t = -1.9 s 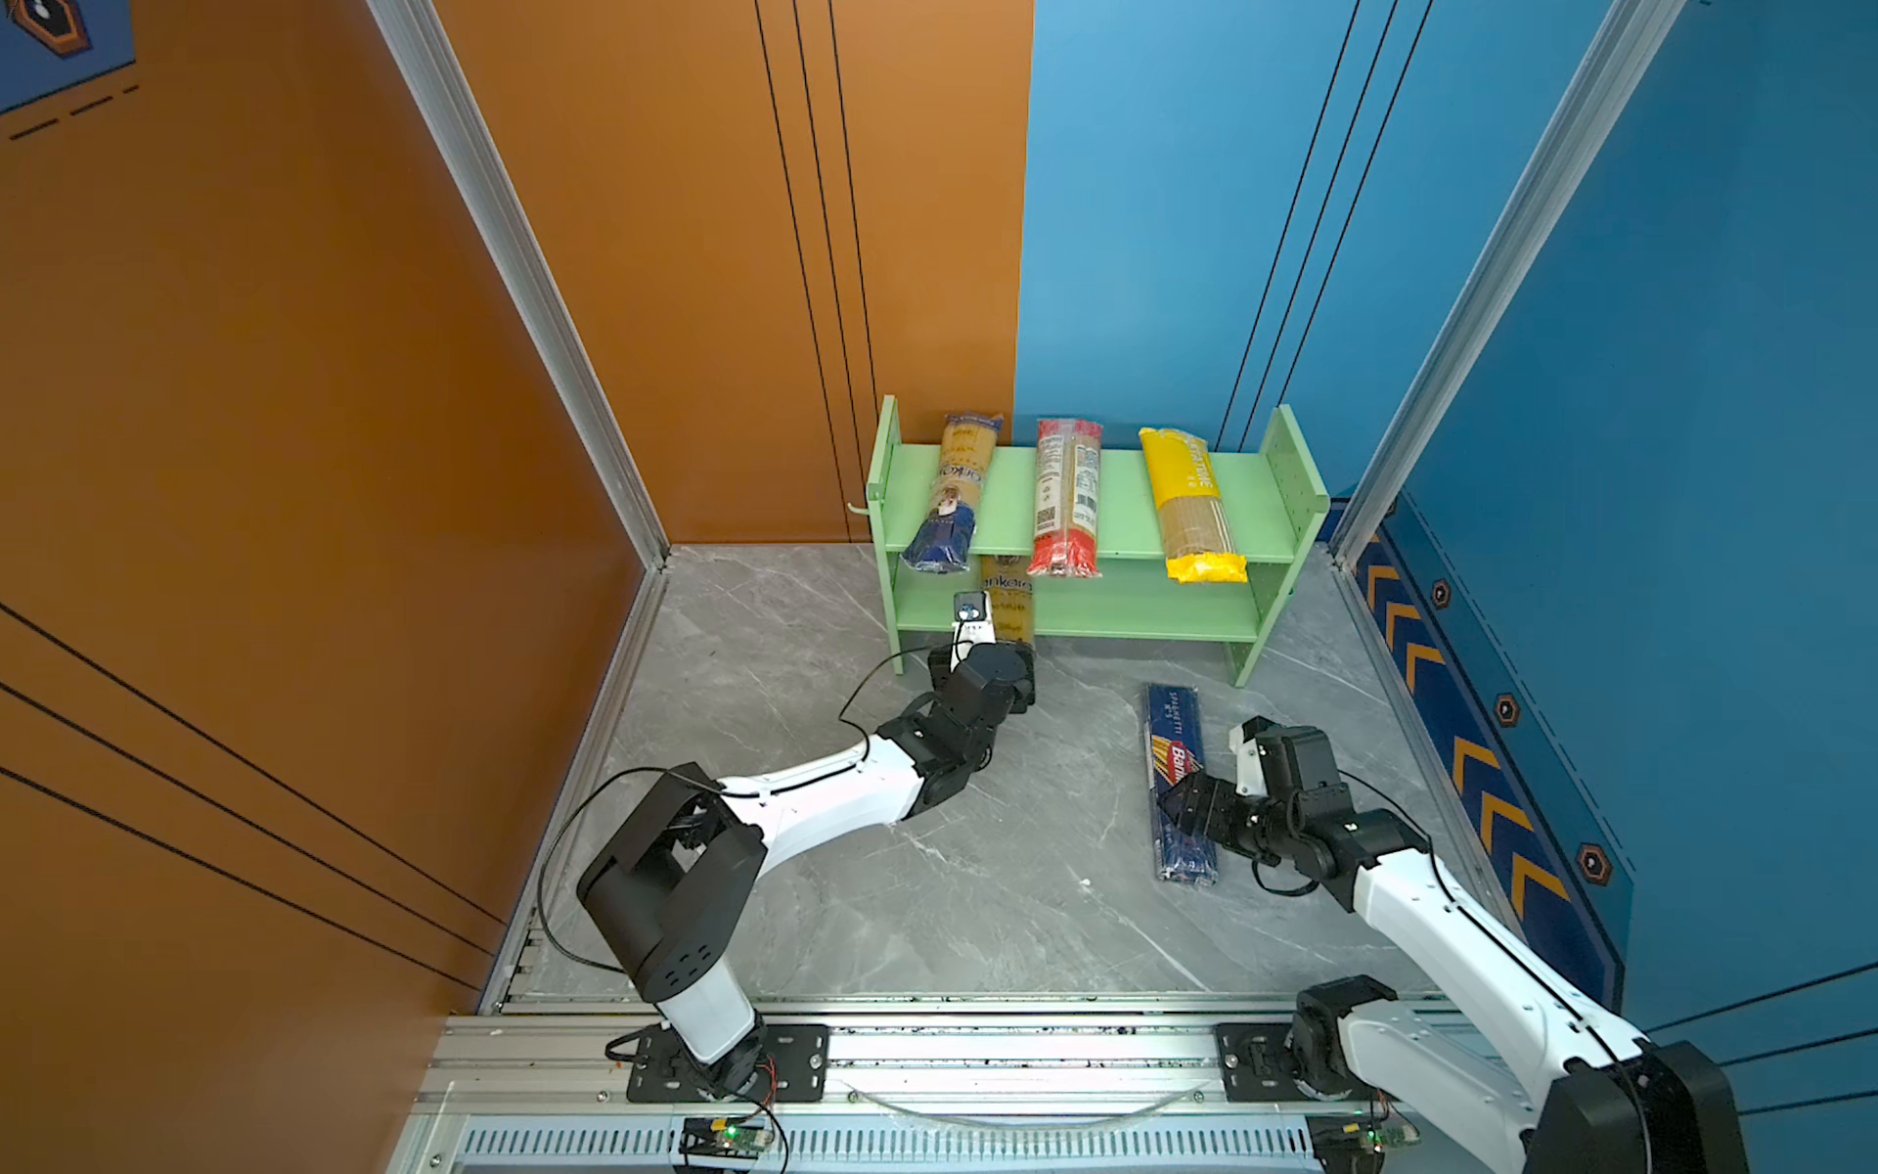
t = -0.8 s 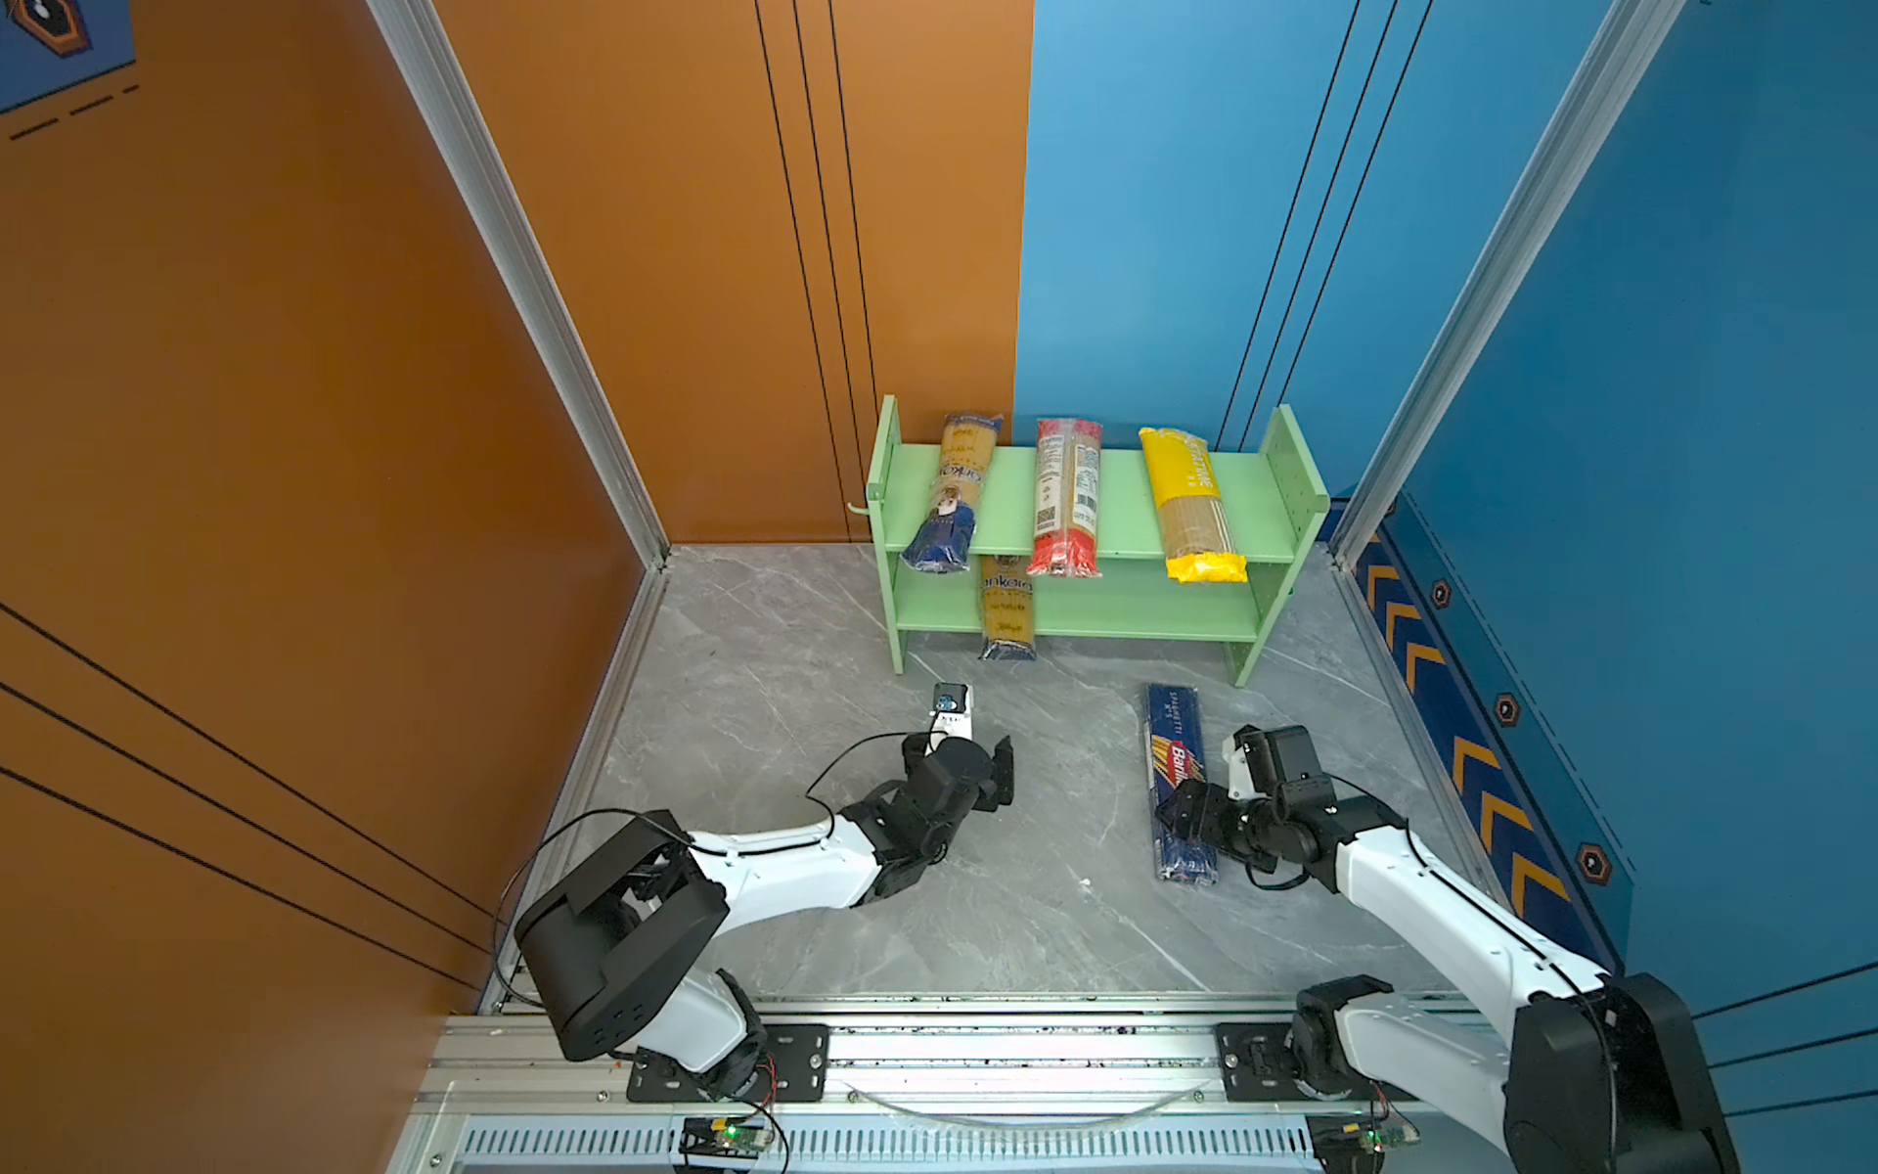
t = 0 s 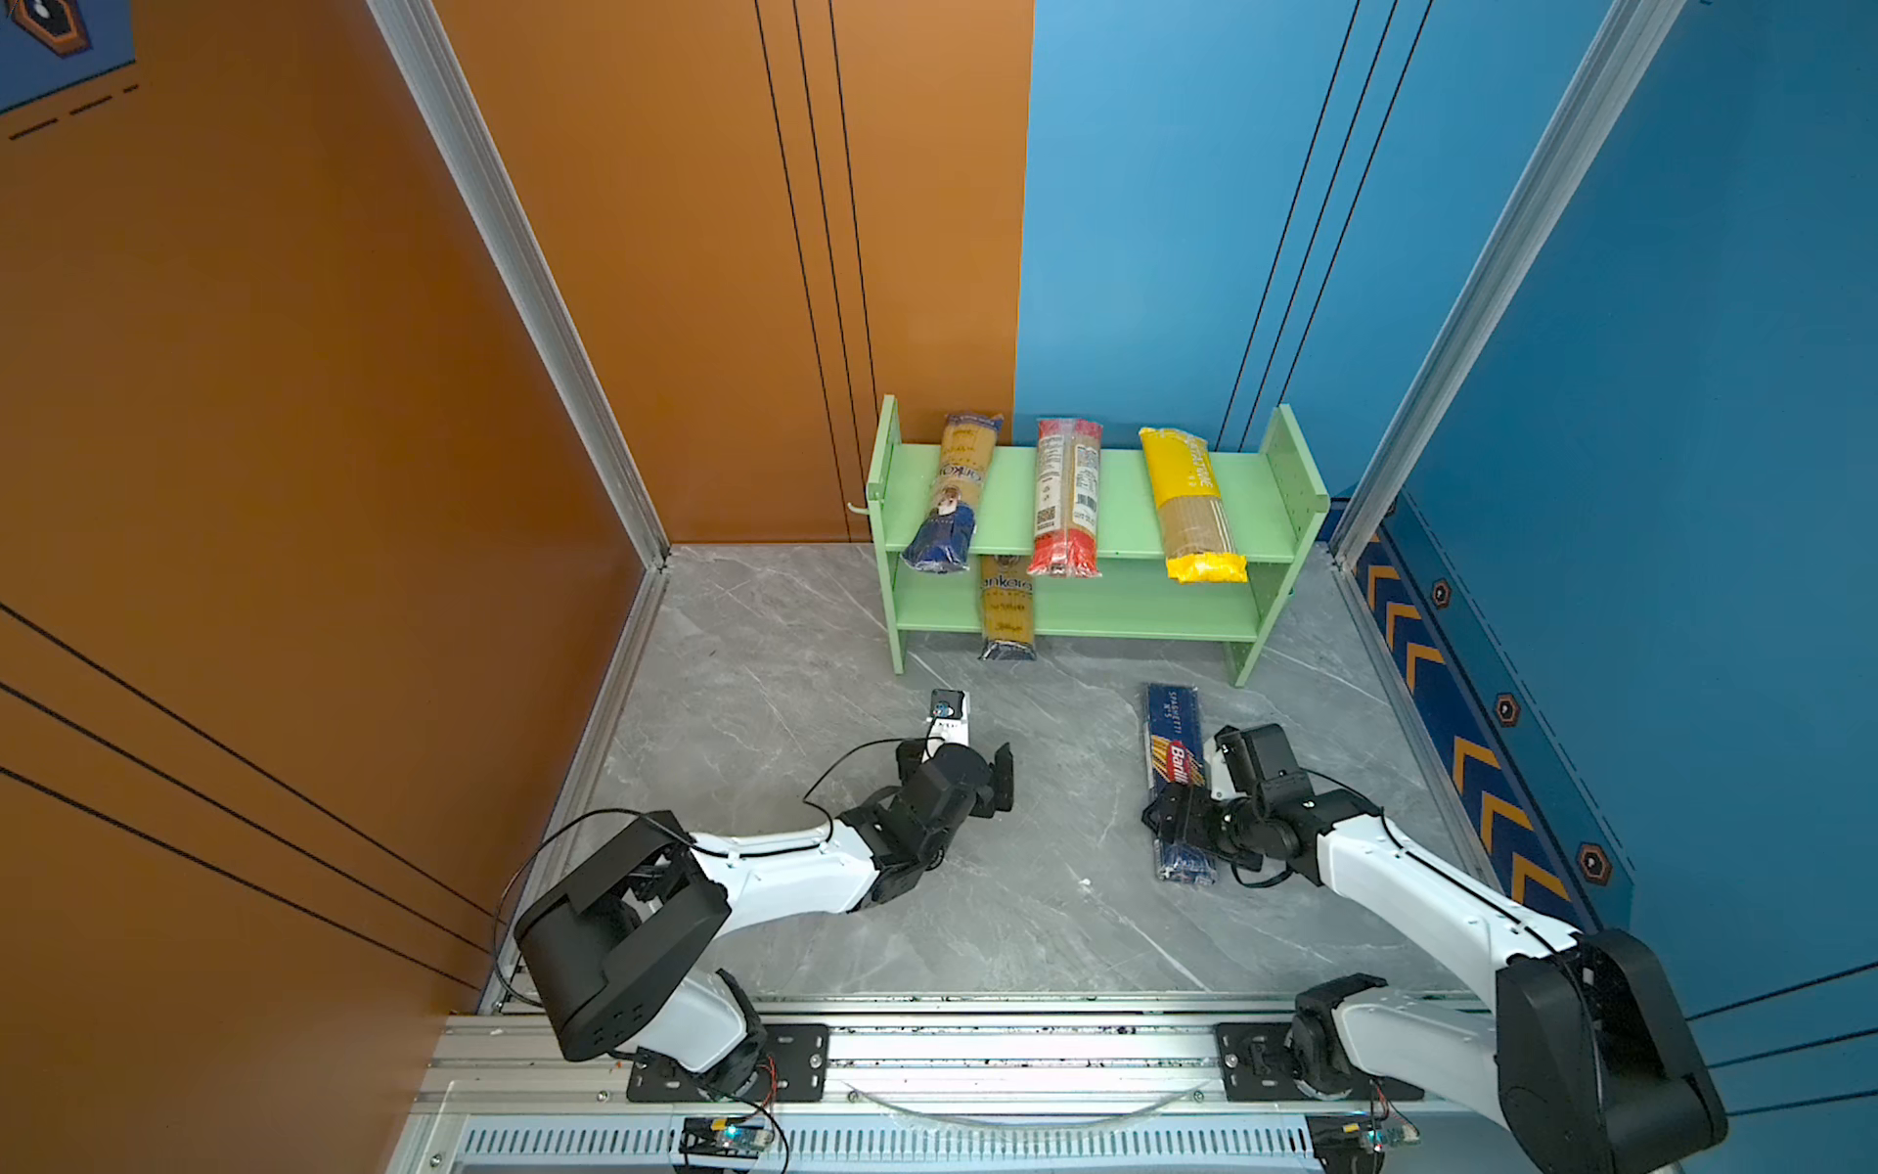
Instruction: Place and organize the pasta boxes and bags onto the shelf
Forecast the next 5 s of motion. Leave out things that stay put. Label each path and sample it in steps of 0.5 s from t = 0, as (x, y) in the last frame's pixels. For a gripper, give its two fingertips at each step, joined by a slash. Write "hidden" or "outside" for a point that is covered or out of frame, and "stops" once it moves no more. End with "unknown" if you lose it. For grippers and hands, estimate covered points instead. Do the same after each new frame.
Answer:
blue Barilla pasta bag: (1177, 781) (1165, 776) (1146, 768) (1142, 766) (1145, 766) (1147, 766) (1147, 766) (1147, 766) (1126, 756) (1113, 750) (1109, 748)
robot's left gripper: (942, 741)/(1009, 750) (936, 746)/(1008, 755) (933, 747)/(1005, 756) (950, 754)/(1018, 773) (985, 761)/(1049, 789) (1034, 776)/(1091, 817) (1040, 777)/(1096, 820) (1040, 777)/(1096, 820) (1036, 783)/(1091, 825) (1027, 787)/(1082, 830) (1012, 766)/(1069, 811)
robot's right gripper: (1146, 818)/(1203, 838) (1122, 813)/(1178, 829) (1095, 801)/(1150, 815) (1107, 783)/(1162, 797) (1148, 784)/(1205, 803) (1169, 794)/(1229, 816) (1190, 802)/(1254, 826) (1192, 784)/(1257, 807) (1170, 761)/(1232, 781) (1144, 732)/(1205, 749) (1138, 751)/(1205, 762)

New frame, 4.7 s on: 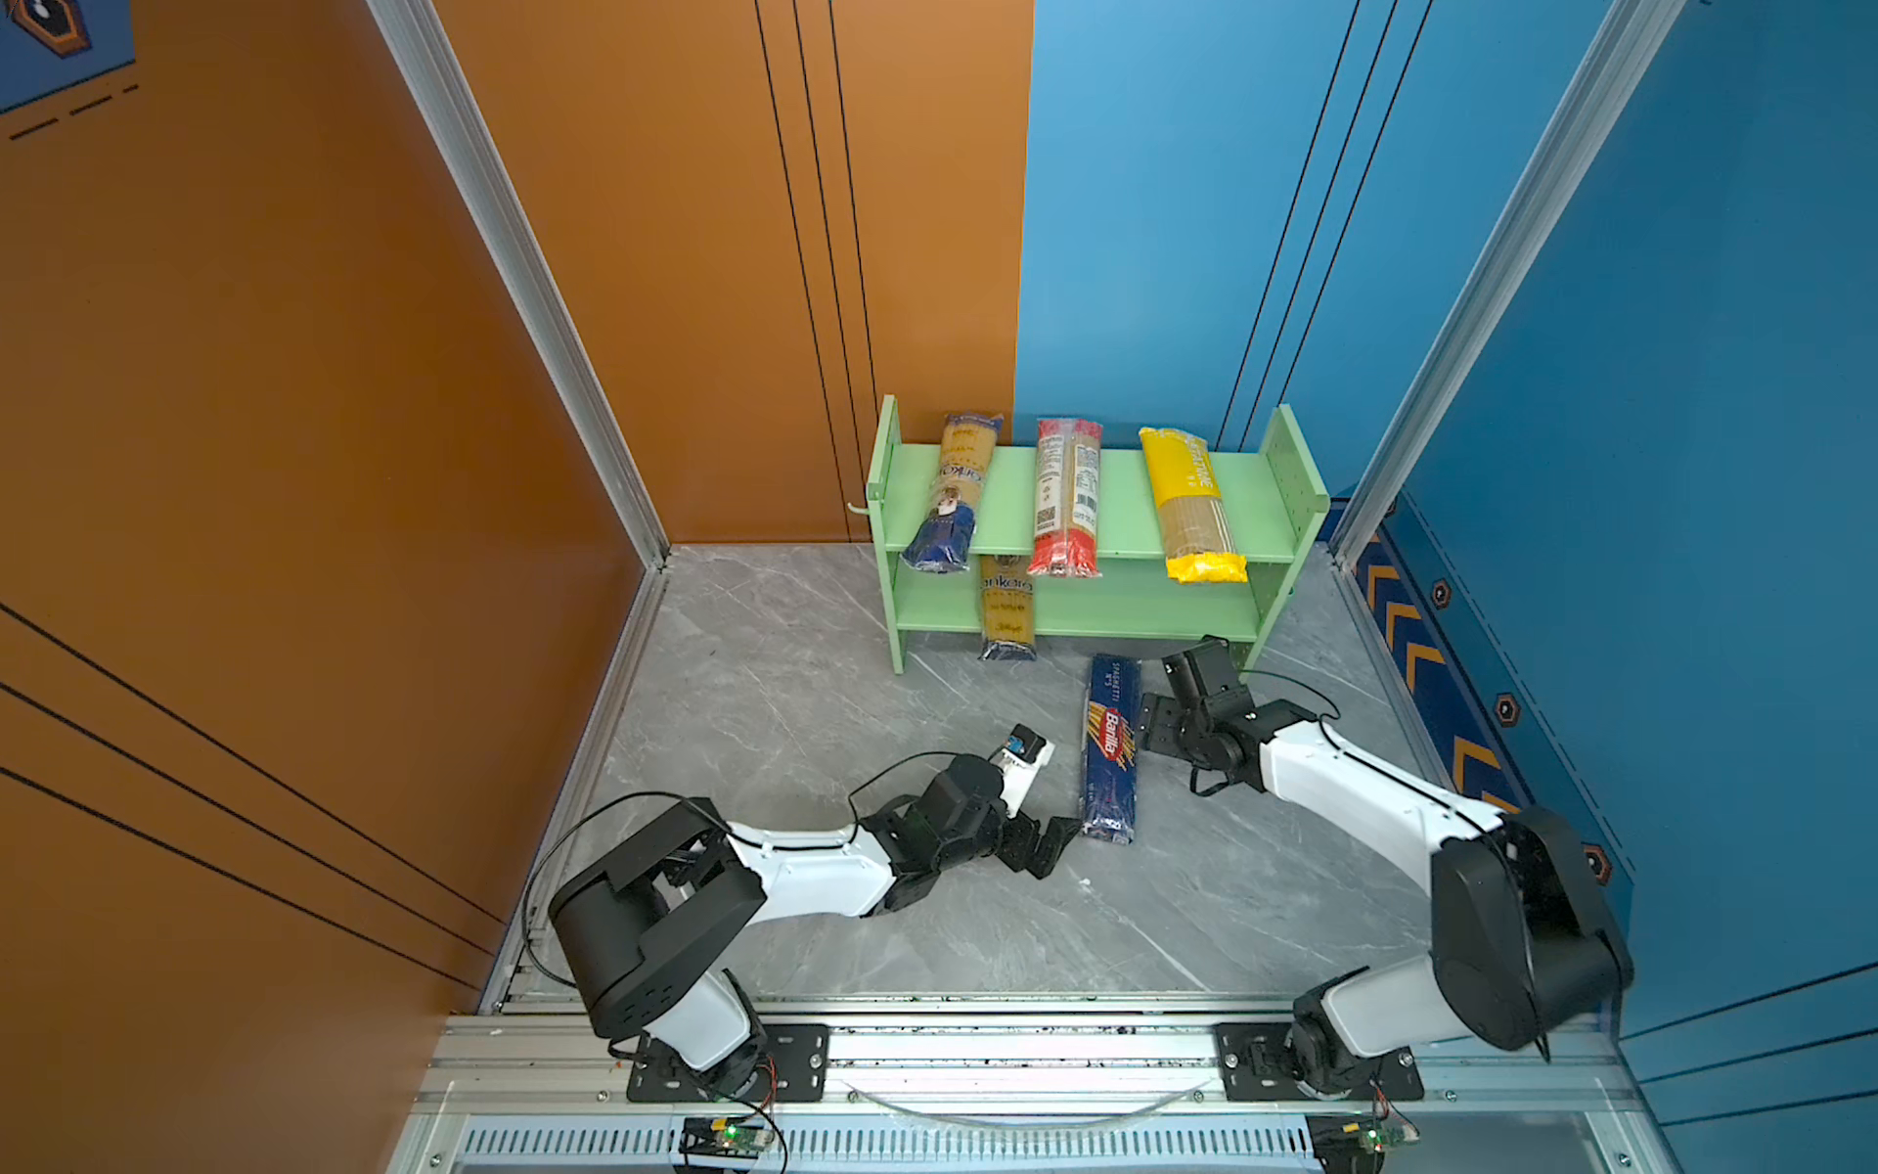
blue Barilla pasta bag: (1109, 748) (1109, 748) (1109, 748) (1109, 748) (1109, 748) (1109, 748) (1109, 748) (1107, 746) (1116, 751) (1131, 760) (1162, 778)
robot's left gripper: (1024, 782)/(1080, 826) (990, 768)/(1048, 811) (965, 770)/(1024, 810) stops
robot's right gripper: (1144, 722)/(1208, 738) (1130, 787)/(1197, 797) (1095, 805)/(1162, 809) (1076, 806)/(1142, 808) (1070, 819)/(1135, 820) (1078, 812)/(1136, 814) (1083, 804)/(1129, 807) (1091, 804)/(1124, 806) (1101, 807)/(1131, 808) (1125, 819)/(1153, 819) (1157, 834)/(1184, 836)

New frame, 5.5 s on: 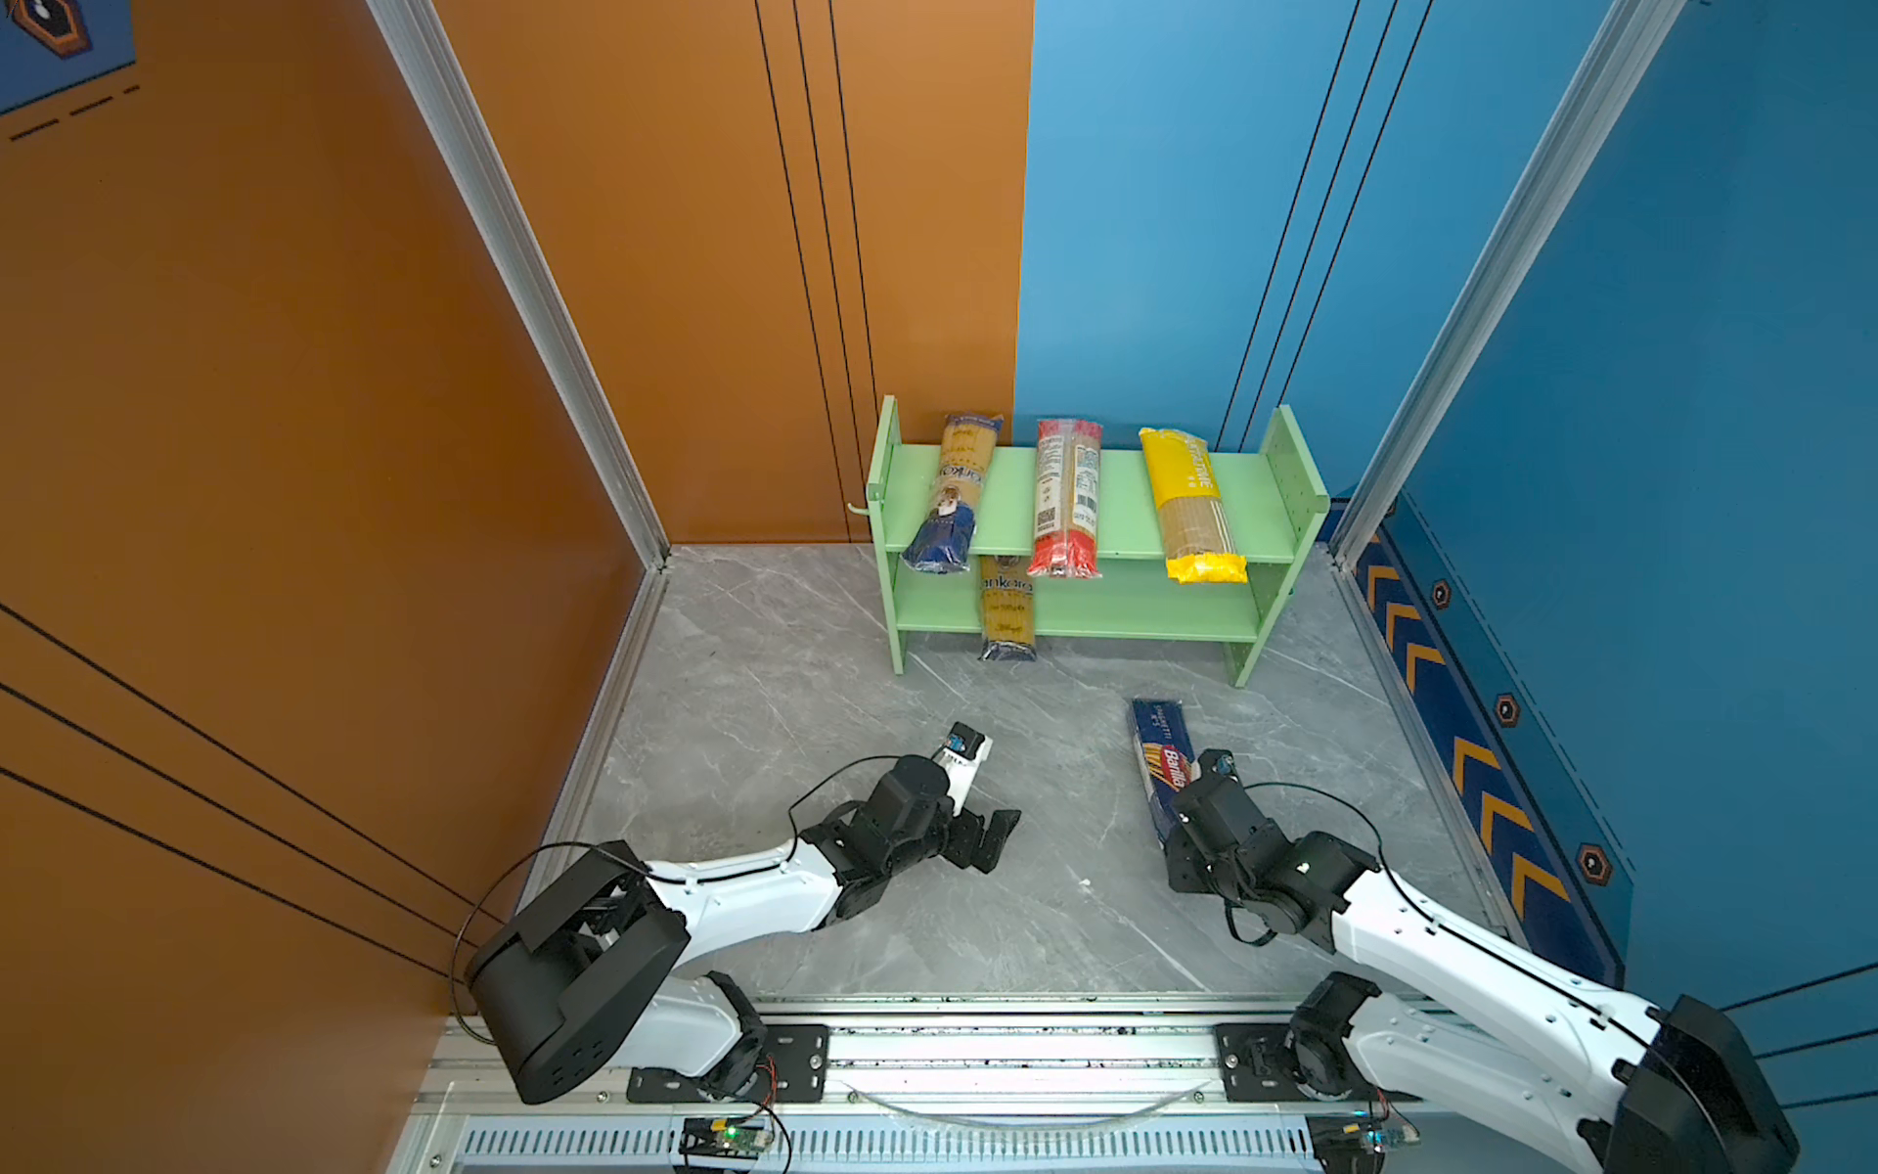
blue Barilla pasta bag: (1174, 790) (1183, 778) (1188, 762) (1185, 741) (1176, 723) (1167, 695) (1158, 666) (1152, 646) (1150, 634) (1138, 611) (1130, 599)
robot's right gripper: (1172, 846)/(1199, 847) (1182, 841)/(1209, 842) (1190, 831)/(1217, 832) (1190, 814)/(1217, 814) (1182, 796)/(1210, 794) (1163, 763)/(1190, 762) (1154, 736)/(1181, 737) (1143, 724)/(1170, 726) (1142, 712)/(1167, 716) (1127, 689)/(1152, 693) (1119, 678)/(1144, 682)

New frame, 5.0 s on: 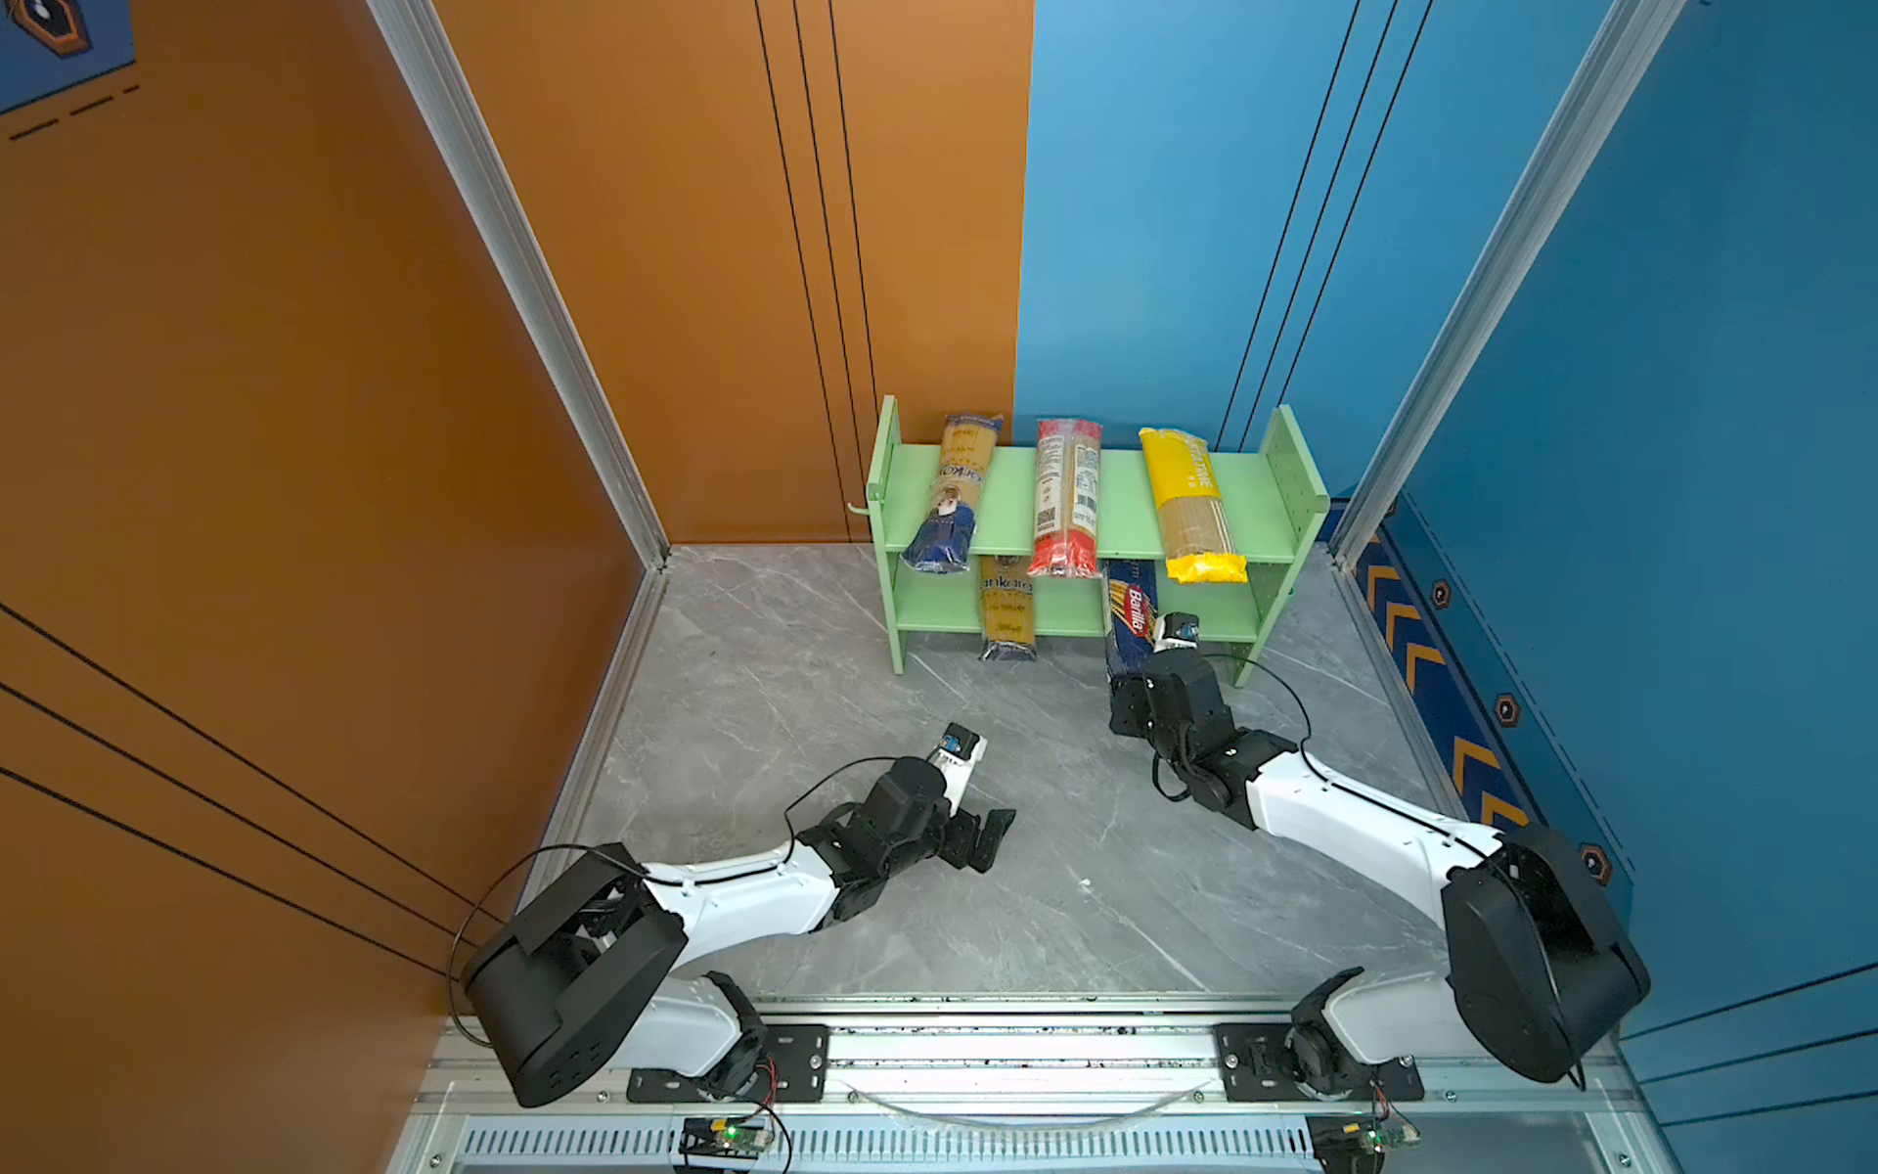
blue Barilla pasta bag: (1130, 599) (1123, 582) (1120, 572) (1118, 565) stops
robot's right gripper: (1120, 678)/(1144, 682) (1111, 655)/(1135, 659) (1108, 650)/(1131, 654) (1105, 644)/(1128, 649) (1107, 644)/(1130, 648) (1108, 644)/(1131, 648) (1104, 639)/(1128, 643) stops

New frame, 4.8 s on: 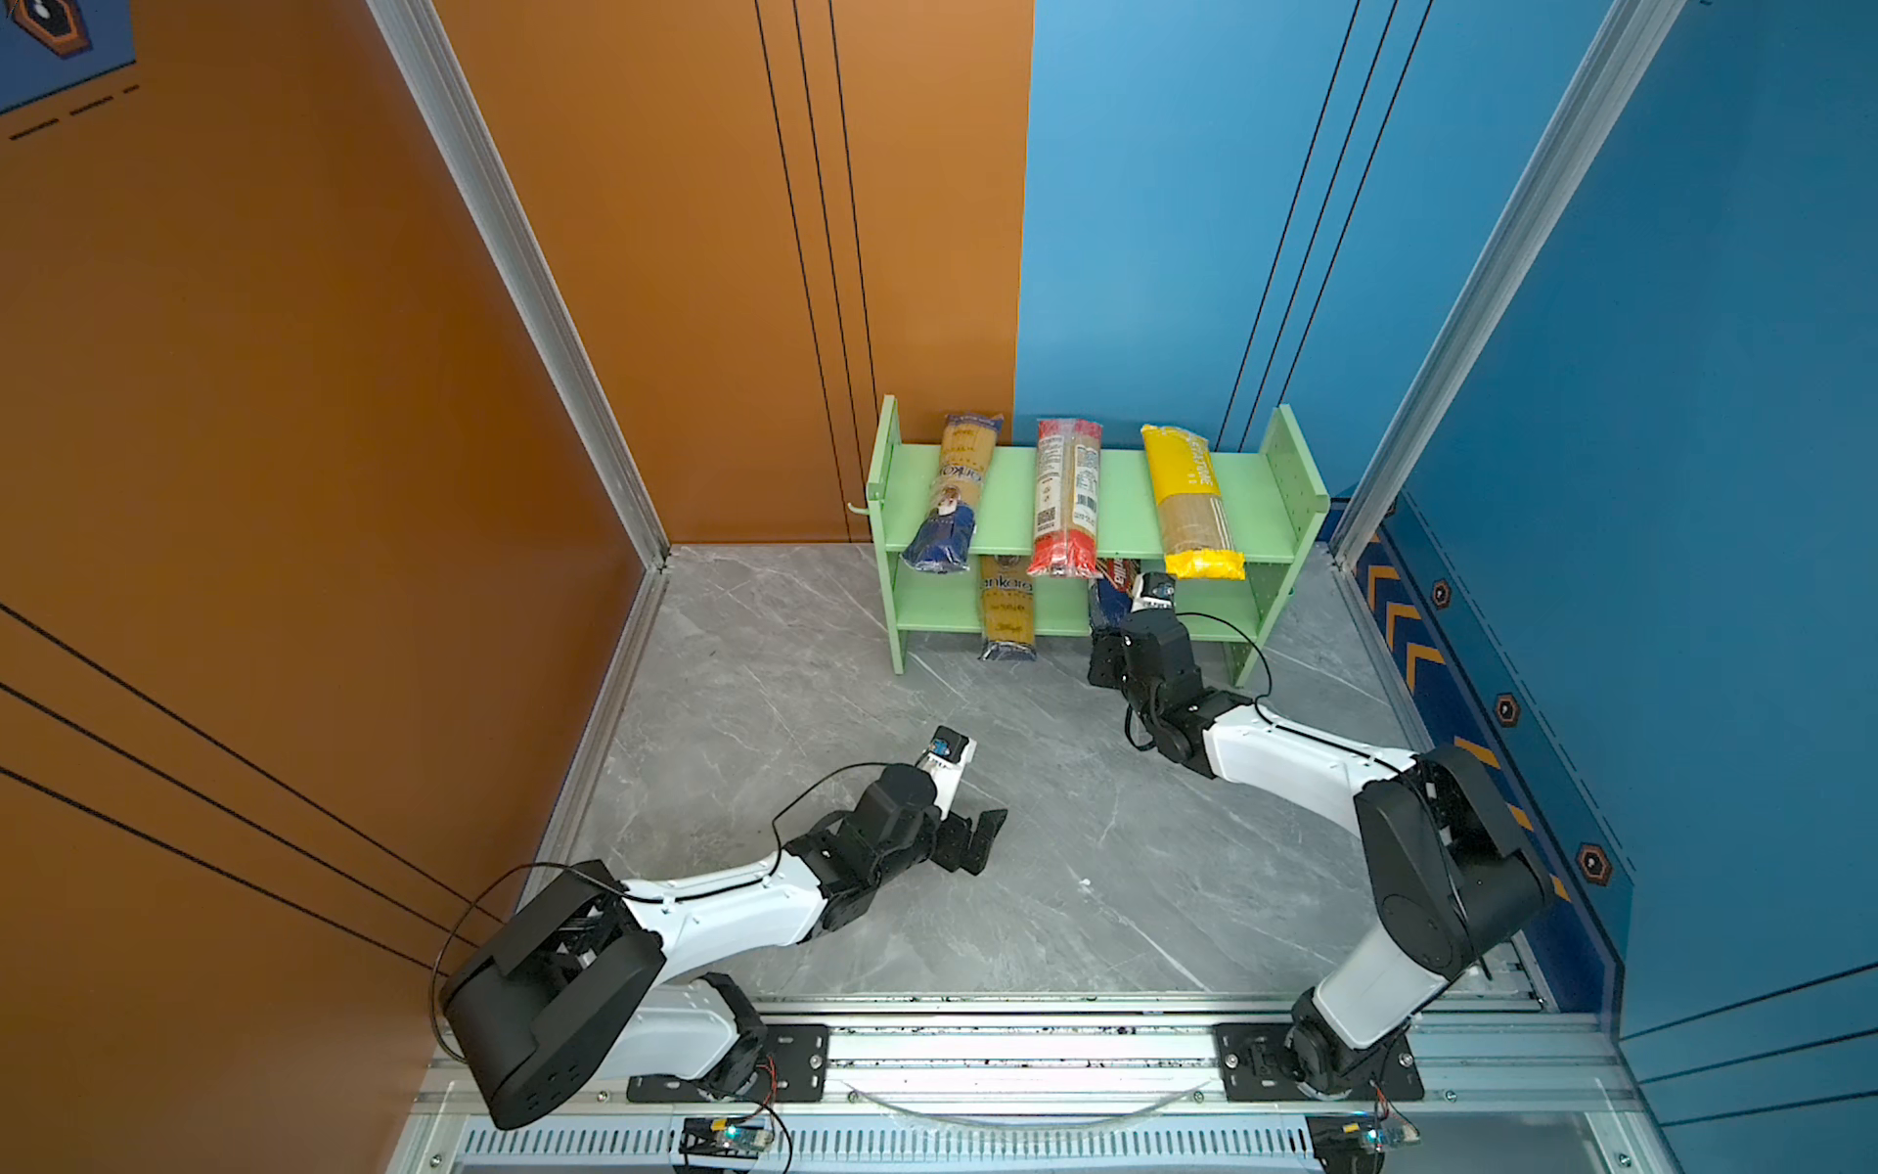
robot's left gripper: (942, 780)/(1003, 815) (940, 781)/(1002, 816) (941, 782)/(1002, 817) (940, 781)/(1002, 817) (940, 781)/(1002, 817) (940, 781)/(1002, 817) (940, 781)/(1002, 817) (940, 781)/(1002, 816) (938, 773)/(1001, 808) (922, 762)/(987, 797) (895, 741)/(962, 772)
robot's right gripper: (1102, 630)/(1125, 633) (1101, 629)/(1126, 633) (1101, 620)/(1130, 625) (1100, 619)/(1131, 625) (1097, 617)/(1135, 624) (1098, 619)/(1139, 626) (1099, 616)/(1142, 623) (1093, 620)/(1139, 625) (1097, 621)/(1144, 624) (1102, 636)/(1151, 635) (1096, 680)/(1143, 669)

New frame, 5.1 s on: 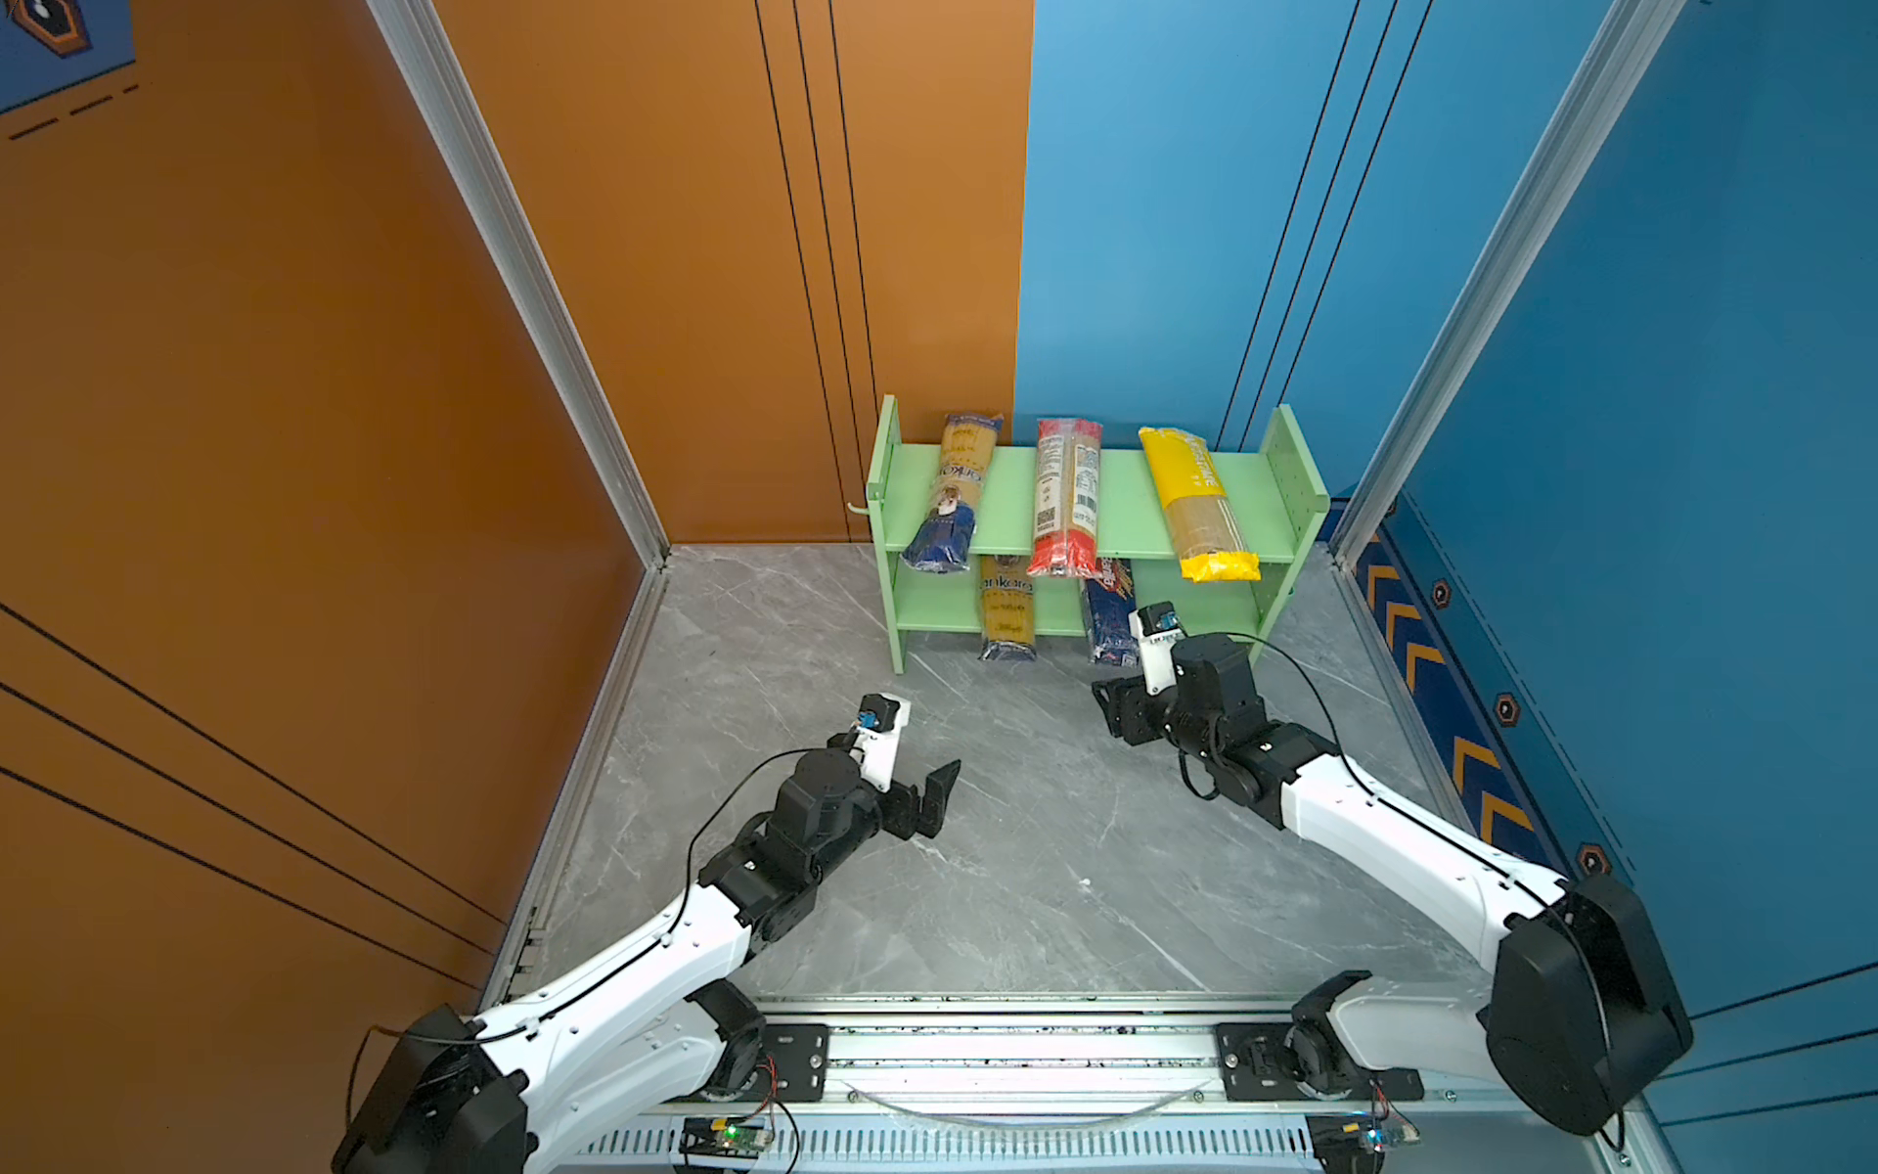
robot's left gripper: (890, 736)/(957, 766) (861, 713)/(930, 742) (813, 698)/(885, 717) (772, 684)/(846, 694) (738, 685)/(812, 687) (721, 697)/(793, 694) (719, 694)/(791, 690) (728, 708)/(797, 704) (740, 706)/(809, 704) stops
robot's right gripper: (1098, 686)/(1144, 674) (1132, 703)/(1177, 689) (1165, 703)/(1210, 693) (1179, 700)/(1224, 694) (1195, 694)/(1240, 691) (1204, 700)/(1251, 699) (1208, 697)/(1254, 697) (1218, 690)/(1266, 692) (1222, 701)/(1271, 704) (1220, 694)/(1282, 699) (1216, 693)/(1287, 699)

